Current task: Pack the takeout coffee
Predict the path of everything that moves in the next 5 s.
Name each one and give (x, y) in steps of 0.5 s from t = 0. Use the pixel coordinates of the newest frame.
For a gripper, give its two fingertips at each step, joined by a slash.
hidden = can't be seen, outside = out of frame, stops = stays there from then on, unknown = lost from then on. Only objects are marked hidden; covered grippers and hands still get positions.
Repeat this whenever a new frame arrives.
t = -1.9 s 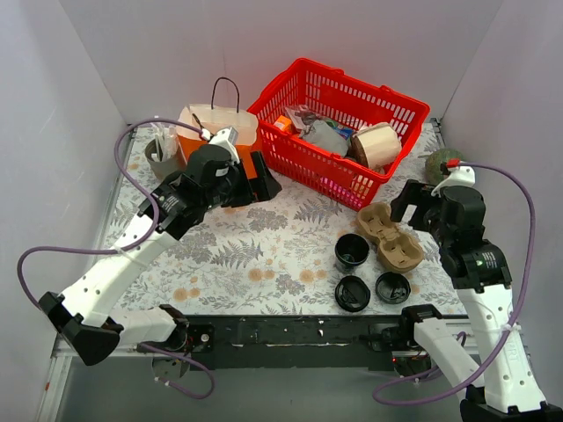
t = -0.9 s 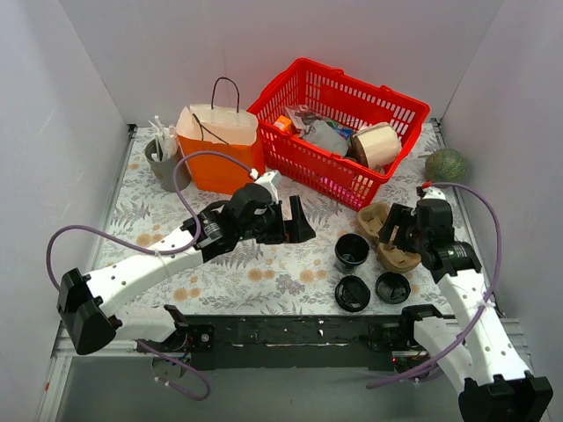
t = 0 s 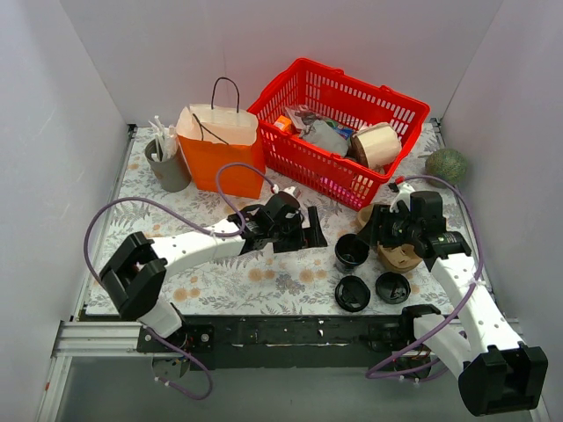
dark translucent coffee cup: (351, 251) (351, 251) (351, 252) (350, 252) (350, 249) (351, 243) (352, 236) (335, 229) (292, 247) (281, 248) (281, 246)
robot's left gripper: (298, 248)/(326, 244) (315, 252)/(340, 245) (325, 256)/(349, 249) (329, 254)/(352, 248) (329, 249)/(354, 245) (315, 245)/(339, 243) (307, 252)/(331, 249) (275, 232)/(301, 226) (218, 250)/(245, 234) (222, 256)/(250, 240) (227, 254)/(255, 239)
robot's right gripper: (358, 234)/(371, 234) (358, 240)/(369, 241) (362, 241)/(366, 241) (365, 242)/(365, 242) (368, 242)/(368, 242) (368, 236)/(368, 236) (370, 230)/(370, 230) (363, 210)/(363, 210) (295, 233)/(295, 233) (287, 233)/(293, 230) (307, 249)/(319, 242)

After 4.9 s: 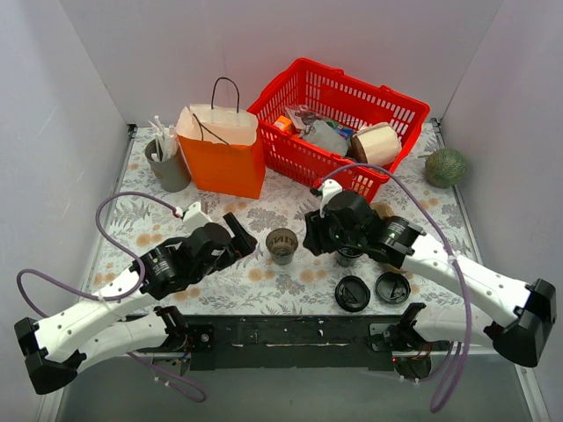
black plastic cup lid: (353, 293) (353, 293) (353, 293) (353, 293) (351, 292) (348, 284) (314, 249) (297, 220) (287, 223) (287, 231) (284, 218)
robot's left gripper: (227, 254)/(255, 239) (229, 256)/(258, 242) (231, 256)/(261, 242) (235, 257)/(264, 243) (235, 258)/(264, 244) (236, 257)/(265, 244) (258, 248)/(284, 247) (260, 230)/(280, 229) (269, 225)/(294, 215) (279, 224)/(284, 222) (278, 210)/(281, 208)
robot's right gripper: (304, 243)/(317, 236) (330, 285)/(340, 281) (336, 292)/(344, 288) (336, 293)/(340, 291) (338, 292)/(338, 292) (336, 285)/(336, 285) (309, 266)/(309, 266) (297, 230)/(297, 230) (294, 236)/(294, 236) (291, 244)/(291, 244) (296, 252)/(296, 231)

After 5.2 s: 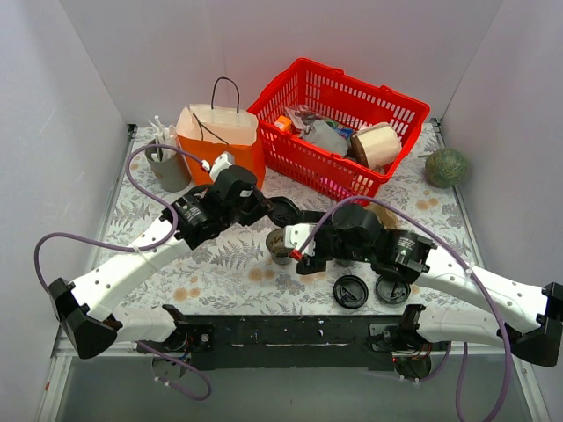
black plastic cup lid: (282, 211) (283, 213) (284, 216) (275, 226) (270, 221) (270, 221) hidden hidden (260, 222) (252, 214) (277, 203)
robot's left gripper: (269, 207)/(272, 205) (269, 211)/(272, 208) (264, 215)/(276, 205) (244, 212)/(270, 191) (219, 237)/(246, 215) (179, 247)/(201, 219) (172, 250)/(194, 222) (171, 249)/(192, 220) (171, 248)/(193, 219) (190, 225)/(210, 204) (225, 208)/(239, 203)
robot's right gripper: (295, 253)/(297, 222) (285, 232)/(291, 208) (282, 223)/(286, 212) (284, 241)/(289, 230) (275, 226)/(290, 210) (256, 226)/(268, 213) (254, 228)/(262, 218) (256, 229)/(261, 223) (250, 228)/(250, 228) (256, 236)/(256, 236) (283, 219)/(283, 219)

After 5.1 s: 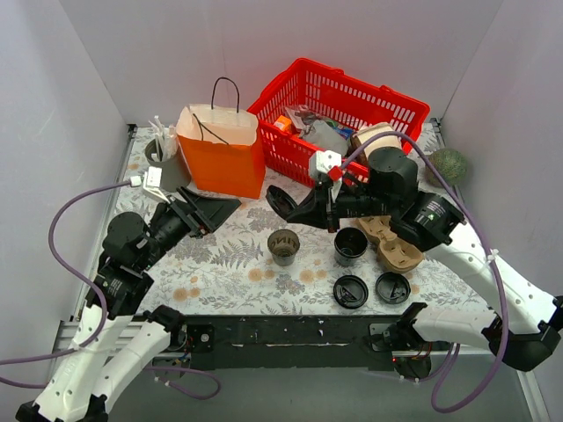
black plastic cup lid: (281, 202) (286, 217) hidden hidden hidden hidden (280, 238) (281, 243) (280, 246) (280, 244) (282, 239)
robot's left gripper: (226, 205)/(240, 199) (249, 219)/(267, 204) (260, 231)/(281, 220) (274, 233)/(280, 231) (274, 231)/(276, 230) (268, 235)/(270, 234) (264, 242)/(265, 241) (264, 246)/(265, 246) (258, 248)/(270, 241) (232, 216)/(257, 199) (240, 234)/(264, 220)
robot's right gripper: (286, 216)/(286, 216) (290, 230)/(290, 230) (293, 235)/(293, 235) (293, 241)/(293, 241) (292, 247)/(292, 247) (294, 256)/(293, 234) (289, 254)/(288, 233) (284, 256)/(283, 247) (282, 255)/(282, 254) (283, 243)/(283, 241) (283, 237)/(284, 236)

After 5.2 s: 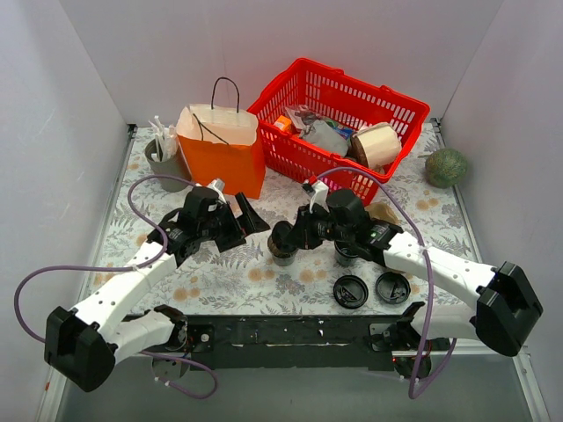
robot's left gripper: (246, 241)/(269, 227) (253, 244)/(275, 231) (256, 248)/(278, 234) (258, 250)/(280, 236) (260, 251)/(281, 235) (260, 251)/(281, 235) (261, 251)/(282, 234) (263, 248)/(283, 232) (265, 246)/(280, 235) (264, 243)/(277, 233) (262, 242)/(279, 230)
robot's right gripper: (283, 239)/(285, 238) (282, 237)/(285, 236) (284, 239)/(290, 238) (289, 240)/(298, 237) (290, 238)/(301, 235) (289, 237)/(301, 233) (292, 237)/(305, 233) (288, 240)/(300, 236) (283, 236)/(295, 232) (287, 234)/(301, 229) (284, 239)/(295, 235)

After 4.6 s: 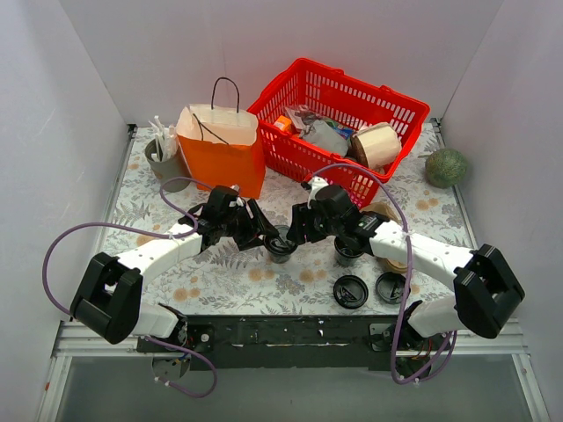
dark translucent coffee cup: (280, 245) (278, 241) (276, 235) (278, 235) (275, 234) stops
black plastic cup lid: (281, 241) (277, 237) (276, 235) (278, 231) (275, 229) stops
robot's left gripper: (263, 242)/(277, 232) (264, 241)/(281, 229) (263, 241)/(280, 230) (265, 239)/(276, 232) (261, 238)/(272, 230) (257, 236)/(267, 228) (247, 244)/(269, 227) (244, 235)/(267, 218) (249, 234)/(268, 219) (258, 230)/(267, 222) (256, 233)/(268, 222)
robot's right gripper: (287, 235)/(301, 231) (283, 238)/(294, 235) (281, 233)/(291, 230) (281, 228)/(291, 225) (280, 225)/(289, 222) (275, 222)/(285, 219) (276, 222)/(290, 218) (273, 219)/(292, 214) (275, 222)/(291, 219) (278, 224)/(284, 224) (278, 223)/(285, 223)

